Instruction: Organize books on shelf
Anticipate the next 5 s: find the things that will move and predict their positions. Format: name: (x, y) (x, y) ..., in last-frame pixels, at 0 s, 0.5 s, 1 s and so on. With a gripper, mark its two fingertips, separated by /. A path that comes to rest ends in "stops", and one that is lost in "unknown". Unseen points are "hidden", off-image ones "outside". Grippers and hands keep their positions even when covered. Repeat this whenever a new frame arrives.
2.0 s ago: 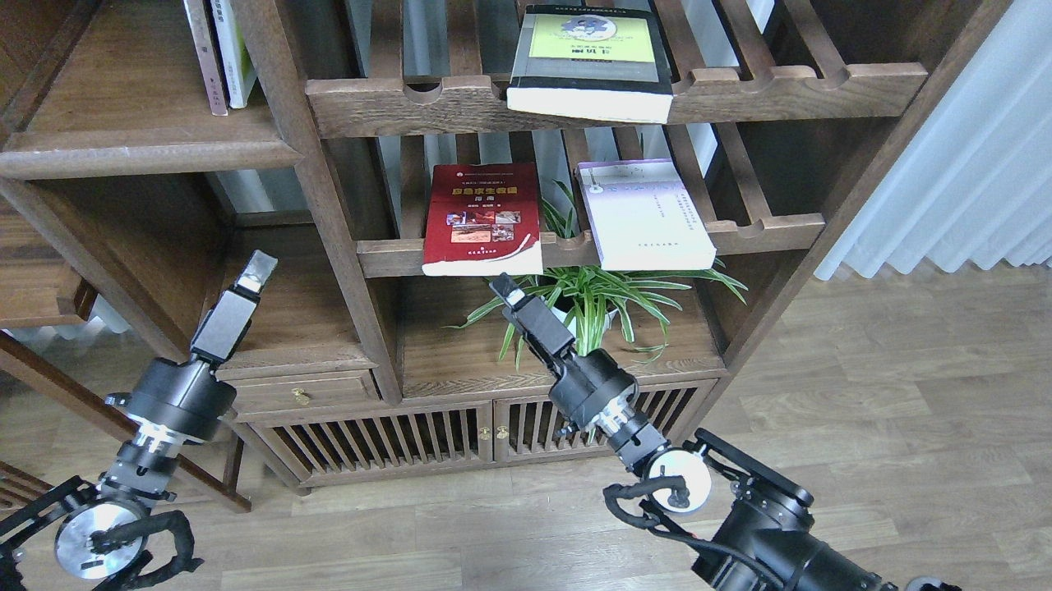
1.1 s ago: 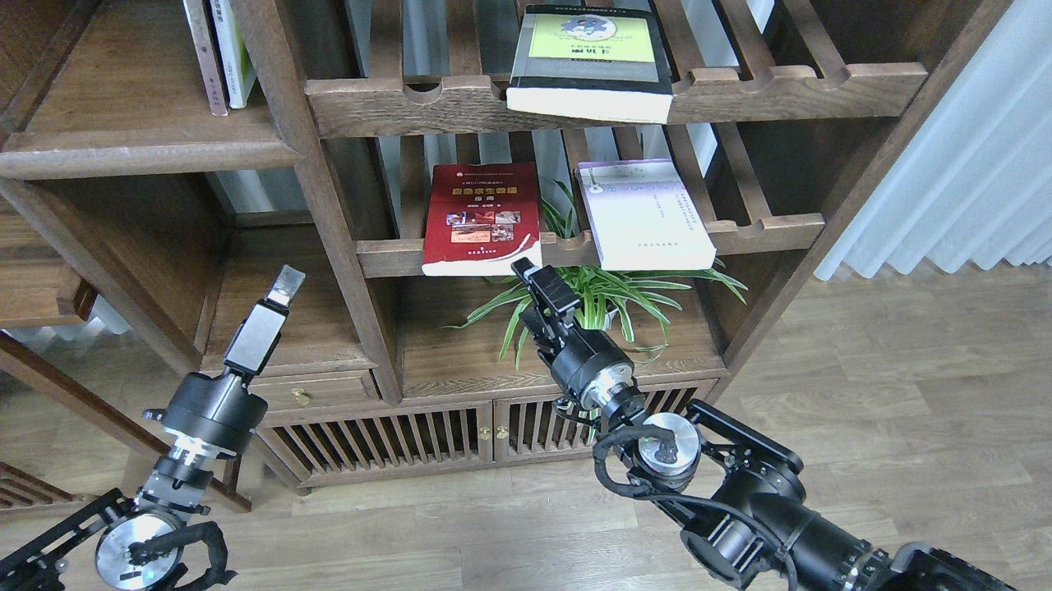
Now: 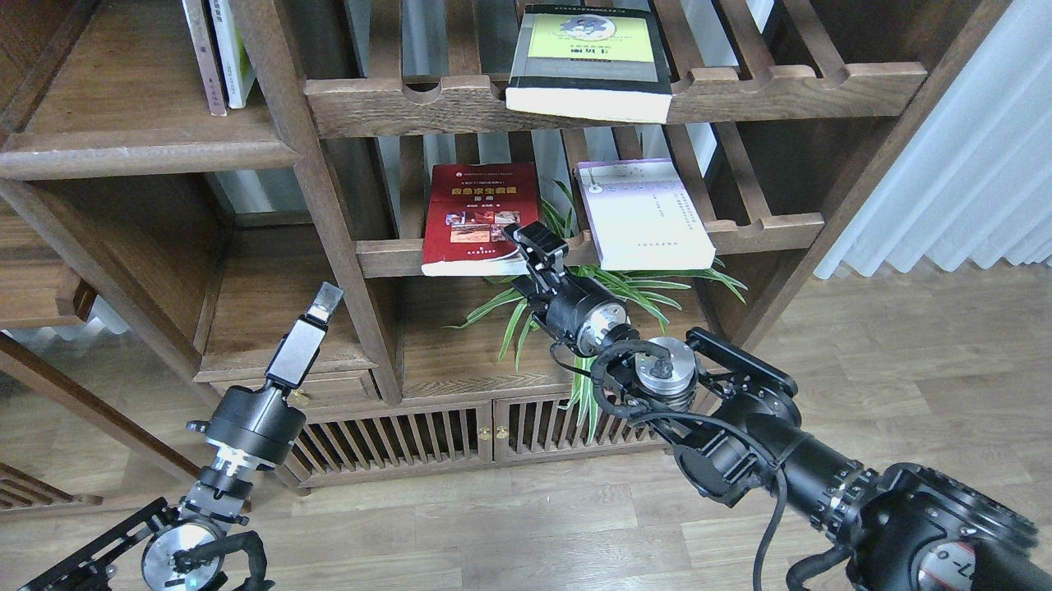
red book: (483, 218) (483, 218) (483, 218) (470, 218) (454, 217) (481, 226) (508, 305) (472, 324) (426, 338) (424, 345) (424, 353)
robot's left gripper: (298, 275)/(372, 316) (299, 278)/(373, 318) (298, 280)/(372, 319) (291, 283)/(365, 320) (278, 281)/(354, 311) (294, 286)/(366, 316) (328, 273)/(394, 315) (363, 304)/(421, 355) (378, 321)/(434, 374) (391, 322)/(437, 366) (414, 336)/(426, 348)
robot's right gripper: (538, 246)/(490, 273) (532, 251)/(508, 264) (530, 251)/(526, 253) (523, 240)/(520, 241) (498, 241)/(494, 243) (560, 255)/(557, 258) (571, 325)/(568, 328) (534, 339)/(532, 343) (496, 350)/(493, 355) (496, 358)/(493, 362) (488, 361)/(485, 366)

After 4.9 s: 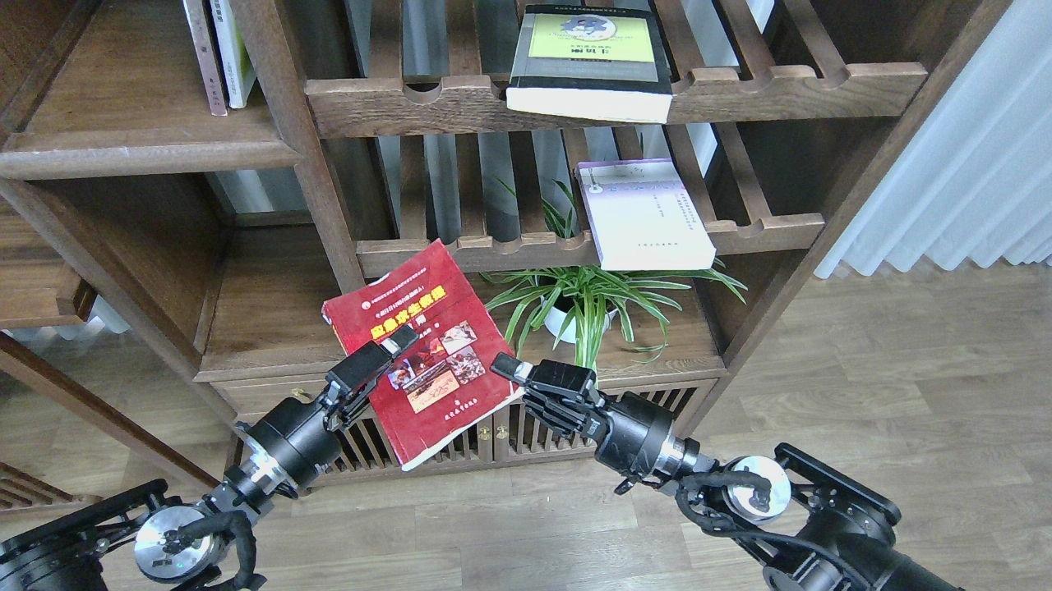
red book: (424, 353) (421, 356) (419, 356) (418, 351) (457, 319) (565, 279) (648, 207) (626, 101) (599, 0) hidden hidden
robot's left gripper: (413, 335)/(426, 347) (422, 342)/(427, 346) (419, 345)/(424, 350) (417, 339)/(420, 342) (462, 302)/(464, 305) (550, 281)/(552, 283) (663, 225)/(666, 228) (613, 7)/(616, 11) outside outside outside
robot's right gripper: (490, 361)/(487, 366) (490, 361)/(487, 366) (506, 343)/(483, 378) (544, 309)/(500, 367) (590, 296)/(537, 337) (583, 303)/(530, 343) (586, 308)/(533, 347) (585, 302)/(533, 342) (582, 297)/(530, 338) stops

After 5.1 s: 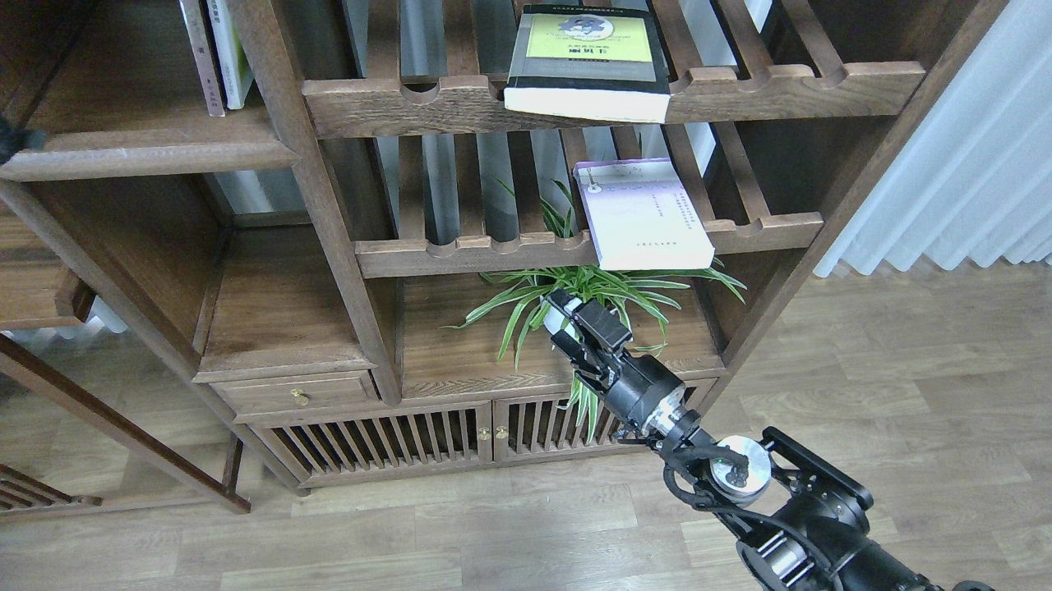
red book: hidden hidden hidden hidden hidden hidden hidden hidden (121, 2) (132, 16) (145, 25)
robot's right gripper: (577, 294)/(526, 335) (567, 297)/(516, 338) (551, 300)/(499, 342) (543, 301)/(492, 344) (542, 302)/(491, 346) (549, 294)/(496, 337) stops

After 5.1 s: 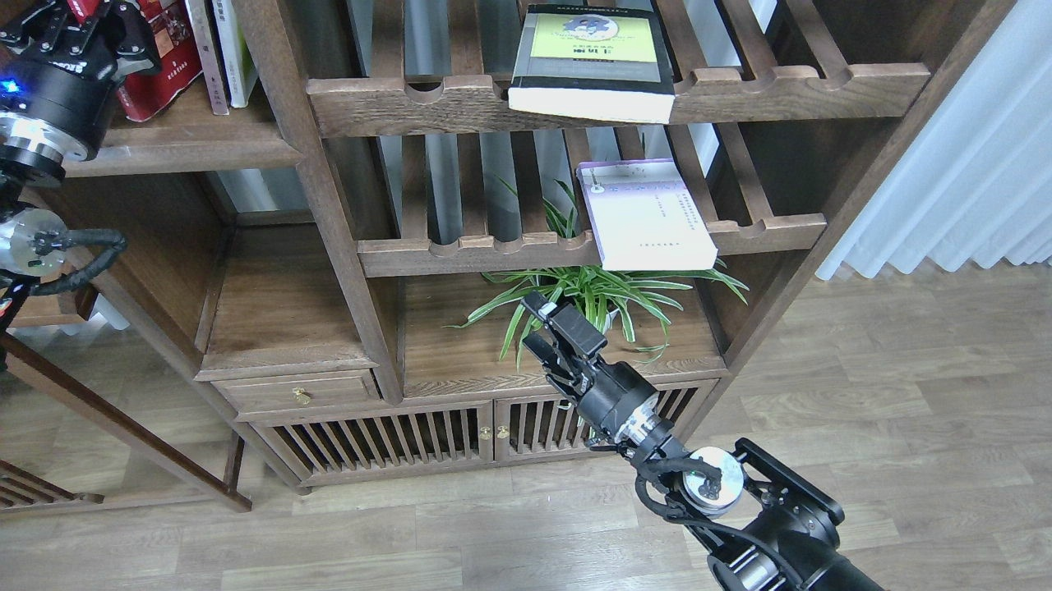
robot's left gripper: outside outside outside outside outside outside outside outside outside (272, 75)/(365, 132) (291, 181)/(373, 230)
robot's right gripper: (552, 297)/(499, 339) (553, 300)/(500, 341) (553, 304)/(500, 345) (553, 303)/(500, 344) (550, 301)/(495, 343) (551, 288)/(495, 330) (553, 285)/(496, 326) (553, 285)/(496, 326) (553, 284)/(496, 325) (564, 273)/(507, 312) (571, 271)/(514, 309)

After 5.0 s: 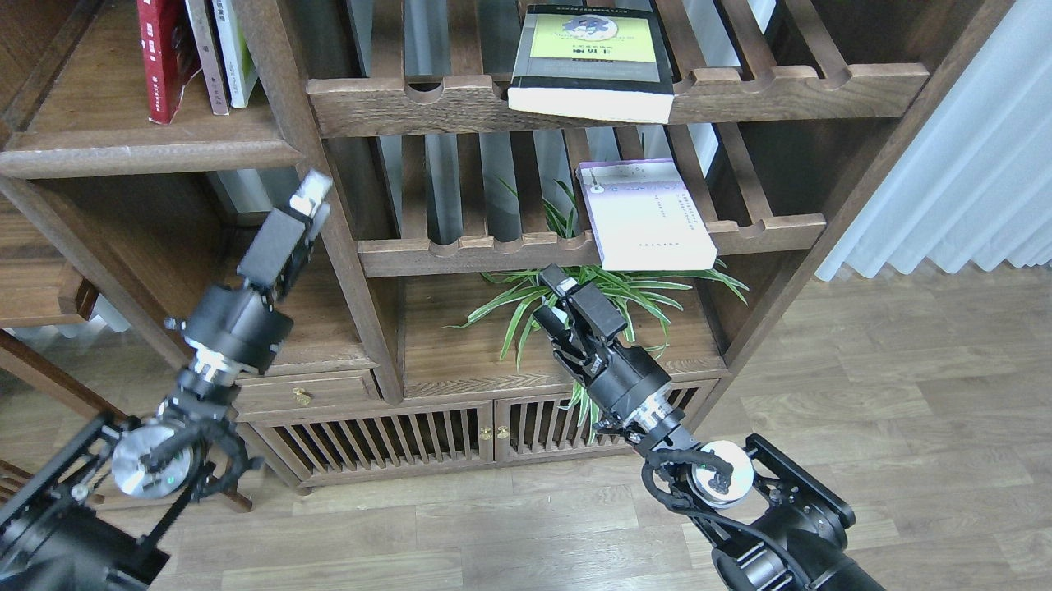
white and lilac book: (646, 215) (646, 215) (646, 215) (646, 215) (646, 215) (644, 207) (615, 204) (580, 236) (565, 268) (545, 291) (522, 313)
robot's left gripper: (291, 175)/(373, 225) (293, 240)/(368, 285) (311, 257)/(384, 300) (312, 258)/(385, 302) (312, 259)/(385, 303) (314, 270)/(386, 314) (315, 281)/(387, 320) (373, 290)/(437, 333) (364, 276)/(426, 323) (405, 302)/(458, 361) (417, 307)/(469, 367)
robot's right gripper: (569, 272)/(512, 310) (642, 258)/(584, 280) (671, 238)/(614, 252) (688, 235)/(637, 244) (672, 229)/(644, 233) (664, 223)/(654, 224) (638, 221)/(629, 222) (613, 254)/(604, 258) (597, 287)/(588, 292) (580, 303)/(570, 310) (542, 334)/(533, 342)

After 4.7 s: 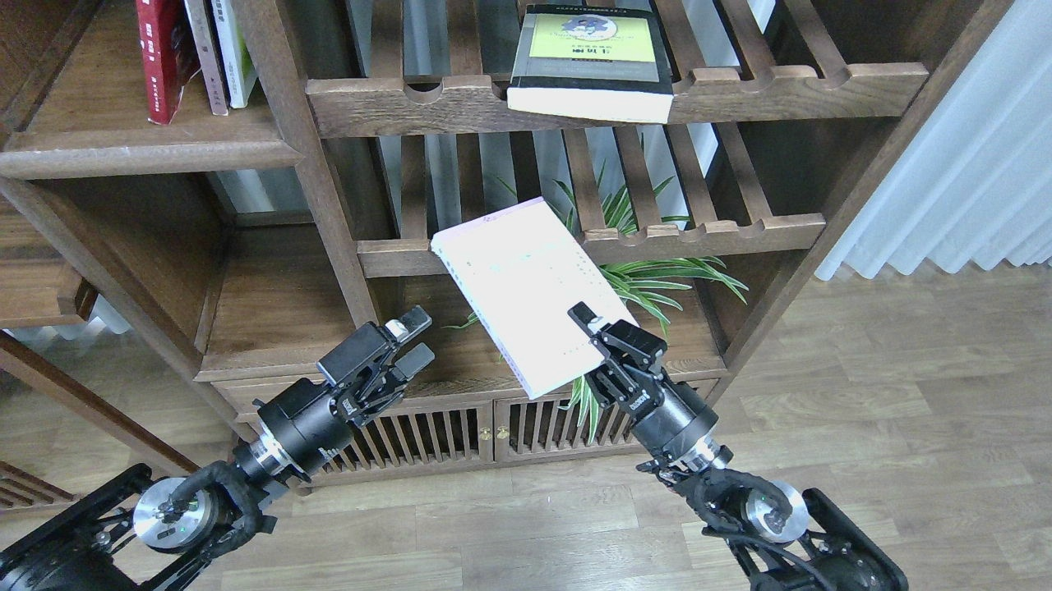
white and lilac book: (534, 295) (513, 327) (499, 349) (492, 354) (484, 356) (481, 358) (478, 356) stops
robot's left gripper: (413, 306)/(465, 366) (417, 311)/(469, 371) (424, 324)/(474, 385) (435, 330)/(478, 382) (456, 336)/(494, 380) (470, 344)/(494, 374) (482, 353)/(489, 363) (479, 350)/(483, 354) stops
robot's right gripper: (563, 312)/(553, 318) (537, 348)/(528, 357) (535, 352)/(526, 361) (531, 357)/(522, 367) (520, 361)/(510, 371) (520, 360)/(509, 372) (518, 360)/(507, 371) (520, 357)/(503, 375) (536, 349)/(500, 386) (524, 357)/(512, 369) (533, 347)/(513, 365)

